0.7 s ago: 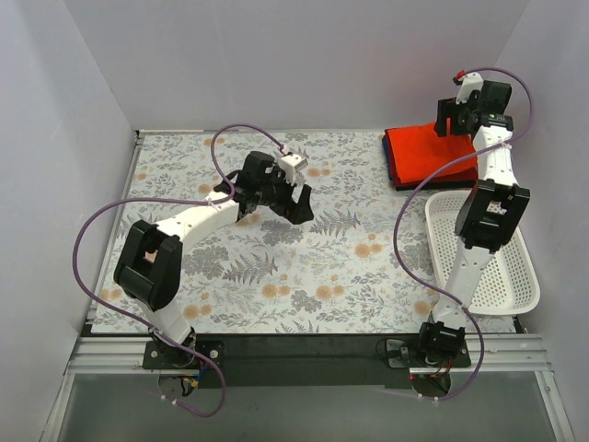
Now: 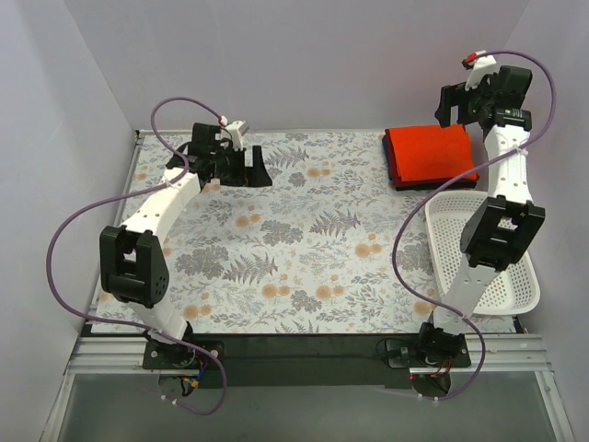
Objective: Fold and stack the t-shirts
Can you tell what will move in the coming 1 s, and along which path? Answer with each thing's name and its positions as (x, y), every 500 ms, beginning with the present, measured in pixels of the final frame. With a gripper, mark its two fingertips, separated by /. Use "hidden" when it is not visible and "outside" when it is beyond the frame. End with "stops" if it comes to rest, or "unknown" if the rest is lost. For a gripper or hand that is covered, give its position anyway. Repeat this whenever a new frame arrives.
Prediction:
robot's left gripper: (249, 183)/(273, 184) (221, 204)/(246, 201) (213, 223)/(240, 221)
robot's right gripper: (436, 113)/(465, 105) (382, 178)/(404, 168) (371, 220)/(391, 209)

